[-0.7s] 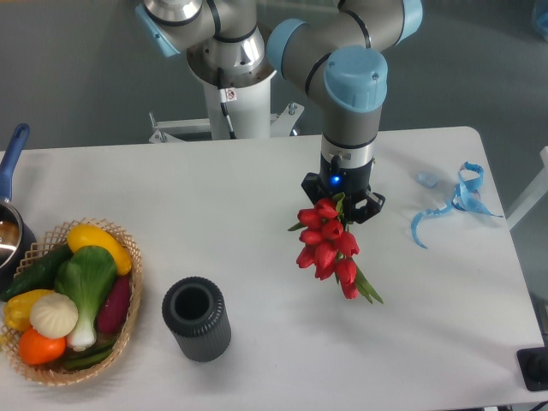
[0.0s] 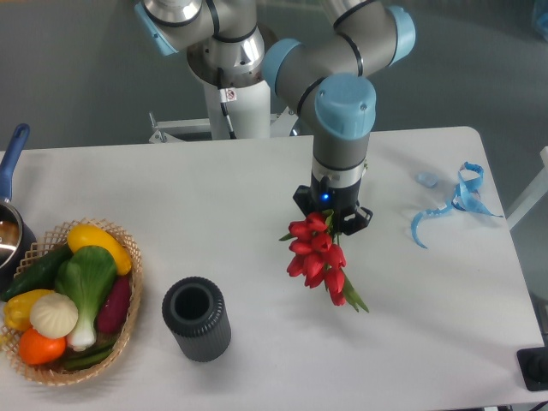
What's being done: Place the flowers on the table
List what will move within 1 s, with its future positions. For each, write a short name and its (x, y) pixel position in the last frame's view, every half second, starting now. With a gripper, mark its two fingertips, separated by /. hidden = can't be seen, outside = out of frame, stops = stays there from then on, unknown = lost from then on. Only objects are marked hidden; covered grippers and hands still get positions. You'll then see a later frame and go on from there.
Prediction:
red tulip bouquet: (325, 251) (300, 258) (276, 265)
robot gripper: (325, 231)/(340, 235) (312, 235)/(343, 247) (299, 240)/(347, 258)

